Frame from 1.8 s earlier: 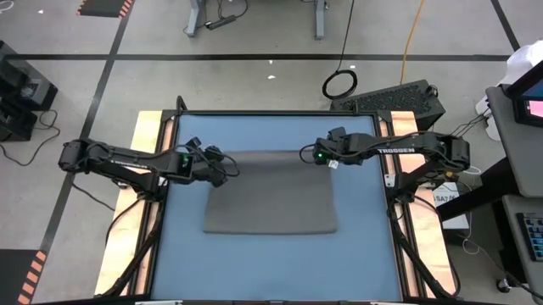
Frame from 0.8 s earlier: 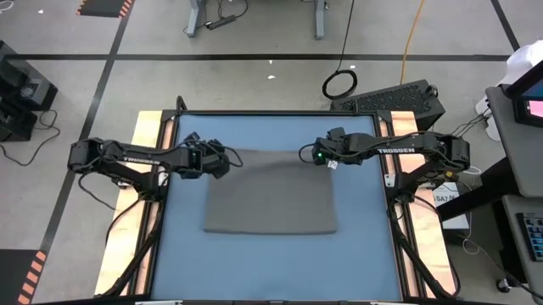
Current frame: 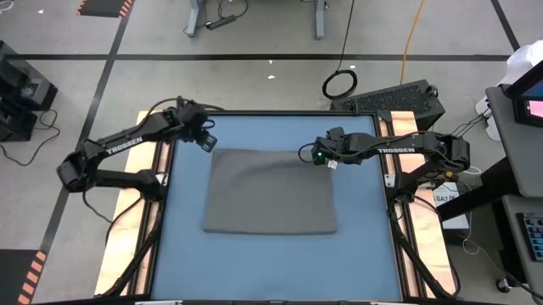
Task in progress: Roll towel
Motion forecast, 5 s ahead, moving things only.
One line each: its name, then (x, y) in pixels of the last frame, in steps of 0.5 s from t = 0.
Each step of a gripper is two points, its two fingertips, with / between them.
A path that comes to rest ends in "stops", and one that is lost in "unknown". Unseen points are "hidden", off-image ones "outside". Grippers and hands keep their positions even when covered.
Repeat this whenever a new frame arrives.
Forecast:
robot's left gripper: (201, 131)/(207, 135) (204, 131)/(210, 135) (218, 151)/(222, 155) (233, 174)/(236, 179) (237, 196)/(240, 201) (234, 205)/(238, 211) (227, 211)/(230, 216) (234, 174)/(235, 178) (214, 172)/(216, 176) (237, 155)/(239, 159) (233, 163)/(235, 167)
robot's right gripper: (333, 149)/(334, 149) (334, 148)/(344, 146) (314, 165)/(322, 161) (312, 199)/(316, 197) (308, 207)/(311, 204) (306, 208)/(309, 206) (304, 211)/(307, 208) (292, 169)/(294, 169) (294, 160)/(294, 160) (287, 156)/(287, 156) (299, 170)/(299, 170)

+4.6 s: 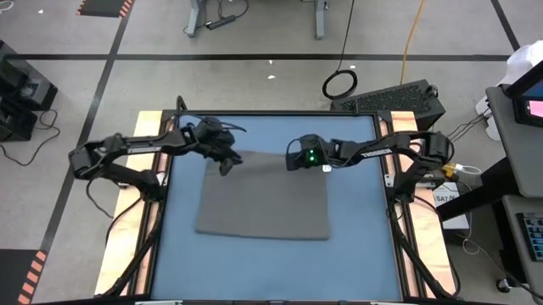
grey towel: (264, 196) (264, 196) (255, 190) (255, 190) (255, 190) (254, 189) (251, 188) (249, 188) (249, 189) (247, 192) (247, 196)
robot's left gripper: (241, 158)/(242, 162) (233, 162)/(235, 166) (236, 155)/(238, 159) (225, 167)/(228, 170) (225, 153)/(229, 156) (205, 158)/(209, 161) (214, 142)/(218, 145) (229, 180)/(232, 184) (233, 204)/(236, 209) (219, 216)/(221, 220) (254, 224)/(254, 229)
robot's right gripper: (289, 161)/(289, 161) (300, 170)/(300, 170) (298, 156)/(298, 156) (313, 156)/(313, 156) (300, 149)/(300, 149) (303, 156)/(303, 156) (293, 154)/(293, 154) (289, 189)/(289, 189) (292, 220)/(292, 220) (296, 234)/(296, 234) (284, 223)/(284, 223)

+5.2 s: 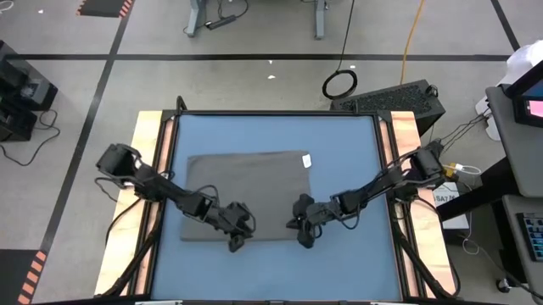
grey towel: (247, 197) (247, 198) (247, 198) (257, 196) (270, 195) (271, 195) (273, 195) (275, 196) (275, 196) (275, 197) (280, 201)
robot's left gripper: (251, 231)/(252, 236) (244, 218)/(246, 222) (216, 214)/(219, 216) (221, 197)/(222, 198) (230, 175)/(230, 176) (241, 179)/(241, 179) (225, 198)/(226, 198) (230, 175)/(230, 176) (239, 181)/(240, 181) (237, 203)/(237, 203) (237, 193)/(237, 193)
robot's right gripper: (286, 226)/(286, 226) (286, 224)/(286, 224) (287, 181)/(287, 181) (300, 188)/(300, 188) (312, 216)/(312, 216) (302, 209)/(302, 209) (309, 213)/(309, 213) (307, 229)/(307, 229) (309, 221)/(309, 221) (307, 220)/(307, 220) (303, 234)/(303, 234)

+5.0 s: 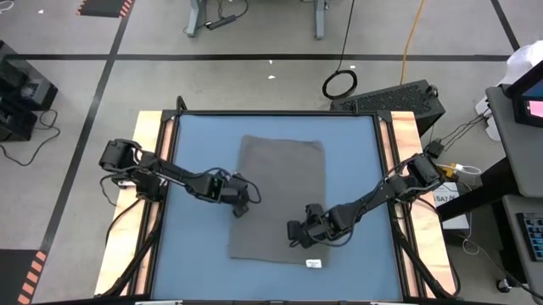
robot's left gripper: (237, 193)/(237, 193) (237, 186)/(237, 186) (236, 199)/(237, 200) (239, 195)/(239, 196) (245, 188)/(245, 189) (259, 199)/(259, 200) (259, 215)/(259, 215) (260, 206)/(260, 207) (260, 203)/(261, 209) (268, 210)/(269, 217) (269, 216)/(270, 222)
robot's right gripper: (303, 234)/(303, 234) (304, 223)/(304, 223) (323, 211)/(323, 211) (315, 214)/(315, 214) (313, 207)/(313, 207) (302, 188)/(302, 187) (300, 195)/(301, 194) (303, 200)/(303, 199) (312, 230)/(312, 230) (328, 263)/(326, 253) (327, 268)/(323, 252)

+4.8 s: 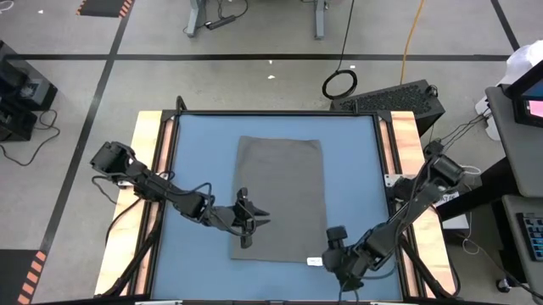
robot's left gripper: (269, 214)/(270, 221) (269, 221)/(270, 227) (270, 224)/(270, 231) (268, 227)/(269, 234) (255, 245)/(254, 252) (235, 254)/(229, 268) (235, 251)/(230, 261) (233, 256)/(233, 257) stops
robot's right gripper: (330, 269)/(326, 254) (325, 266)/(323, 251) (318, 261)/(316, 252) (316, 257)/(316, 255) (316, 256)/(315, 255) (315, 256)/(315, 255) (315, 256)/(315, 256) (318, 261)/(317, 255) (324, 273)/(321, 259) (319, 271)/(319, 259) (319, 266)/(319, 265)

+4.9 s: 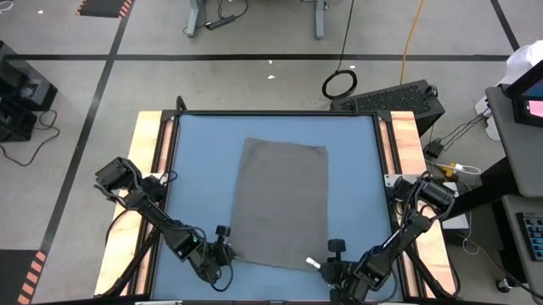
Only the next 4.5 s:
grey towel: (282, 205) (282, 206) (278, 213) (276, 211) (275, 202) (274, 197) (273, 194) (272, 190) stops
robot's left gripper: (235, 256)/(235, 256) (236, 260)/(236, 260) (229, 266)/(229, 267) (236, 242)/(236, 242) (243, 193)/(243, 193) (238, 168)/(238, 169) (237, 163)/(237, 163) (240, 161)/(241, 162) (240, 157)/(240, 157) (238, 152)/(241, 155)
robot's right gripper: (319, 265)/(319, 264) (322, 263)/(322, 263) (330, 268)/(330, 268) (321, 244)/(321, 244) (317, 198)/(317, 198) (309, 173)/(309, 173) (307, 167)/(307, 167) (308, 165)/(308, 165) (307, 164)/(309, 158) (307, 172)/(310, 164)

